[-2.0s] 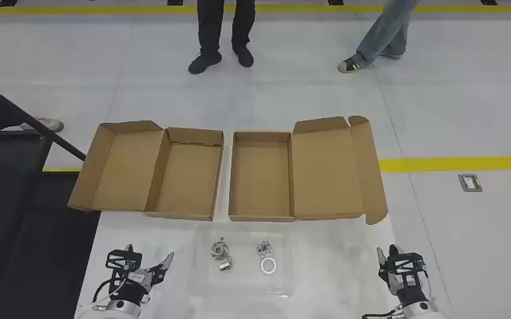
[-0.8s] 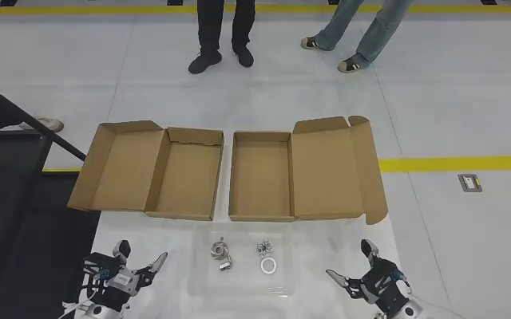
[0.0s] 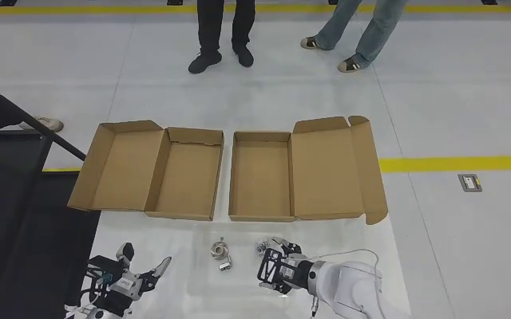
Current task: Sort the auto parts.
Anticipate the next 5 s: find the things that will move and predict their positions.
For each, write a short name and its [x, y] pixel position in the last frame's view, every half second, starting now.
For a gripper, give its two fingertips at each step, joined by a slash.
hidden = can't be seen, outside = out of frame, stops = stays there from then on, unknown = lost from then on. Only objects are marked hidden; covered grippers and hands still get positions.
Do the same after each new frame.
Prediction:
perforated metal cylinder: [264, 249] [264, 249] hidden hidden hidden hidden hidden hidden hidden [255, 165] [254, 160]
robot's right gripper: [261, 289]/[278, 237] [257, 290]/[273, 239] [255, 277]/[270, 235] [257, 274]/[273, 231] [255, 269]/[271, 229] [256, 258]/[263, 240] [242, 253]/[249, 234] [237, 227]/[247, 210] [256, 215]/[259, 194] [252, 170]/[262, 159] [250, 162]/[261, 153]

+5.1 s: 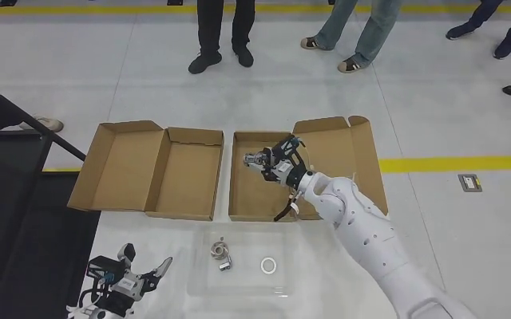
perforated metal cylinder: [254, 159] [256, 163] [261, 168] [266, 174] stops
robot's right gripper: [250, 162]/[261, 153] [249, 164]/[262, 157] [258, 171]/[271, 165] [255, 178]/[278, 168] [242, 176]/[275, 159] [226, 194]/[251, 163] [221, 219]/[242, 175] [235, 269]/[248, 215] [249, 281]/[262, 230] [249, 278]/[264, 229] [259, 289]/[266, 240]

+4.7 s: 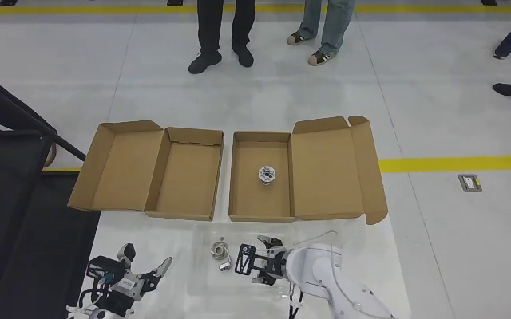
metal ring: hidden hidden hidden hidden hidden hidden hidden [255, 245] [254, 228] [252, 200] [247, 194]
robot's right gripper: [253, 285]/[263, 235] [261, 290]/[268, 241] [263, 286]/[268, 251] [268, 279]/[273, 246] [270, 268]/[273, 250] [255, 260]/[258, 243] [248, 251]/[252, 234] [238, 248]/[242, 226] [256, 259]/[259, 233] [248, 209]/[253, 191] [243, 200]/[249, 186]

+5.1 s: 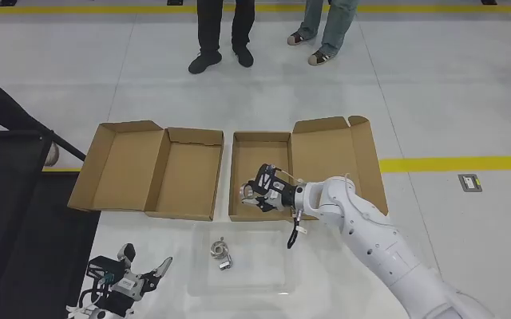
metal ring: [246, 192] [244, 191] [248, 195] [256, 199] [262, 201] [263, 201] [264, 201] [265, 201] hidden hidden [266, 201]
robot's right gripper: [243, 200]/[249, 186] [240, 198]/[248, 185] [244, 201]/[252, 190] [253, 208]/[261, 198] [257, 209]/[267, 199] [258, 209]/[269, 198] [255, 213]/[274, 194] [247, 207]/[274, 181] [237, 201]/[261, 174] [222, 209]/[240, 174] [227, 256]/[232, 200]

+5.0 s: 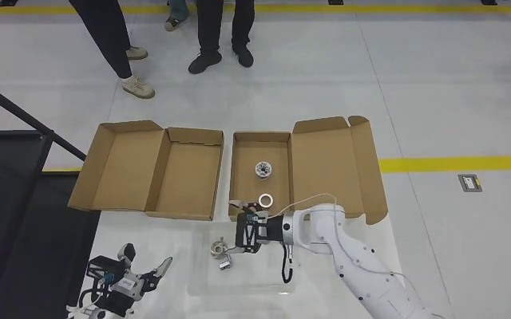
robot's left gripper: [126, 244]/[173, 260] [138, 242]/[183, 268] [177, 232]/[210, 278] [193, 230]/[220, 279] [216, 232]/[225, 284] [227, 231]/[230, 282] [231, 242]/[229, 293] [235, 243]/[235, 286] [233, 249]/[234, 279] [233, 255]/[233, 278] [234, 260]/[234, 279]
robot's right gripper: [227, 256]/[232, 200] [225, 262]/[229, 201] [262, 296]/[267, 232] [270, 305]/[274, 242] [271, 305]/[279, 241] [277, 303]/[289, 240] stops

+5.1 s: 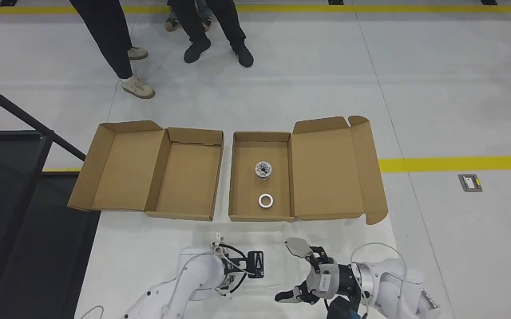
small metal fitting: hidden hidden hidden hidden hidden [235, 227] [234, 222] [225, 216] [214, 201] hidden hidden
robot's left gripper: [234, 261]/[234, 279] [232, 267]/[232, 274] [238, 265]/[238, 267] [246, 248]/[247, 251] [248, 241]/[248, 244] [233, 216]/[233, 219] [233, 214]/[232, 217] [225, 210]/[226, 212] [215, 195]/[216, 197] [210, 185]/[212, 187] [186, 173]/[188, 174]

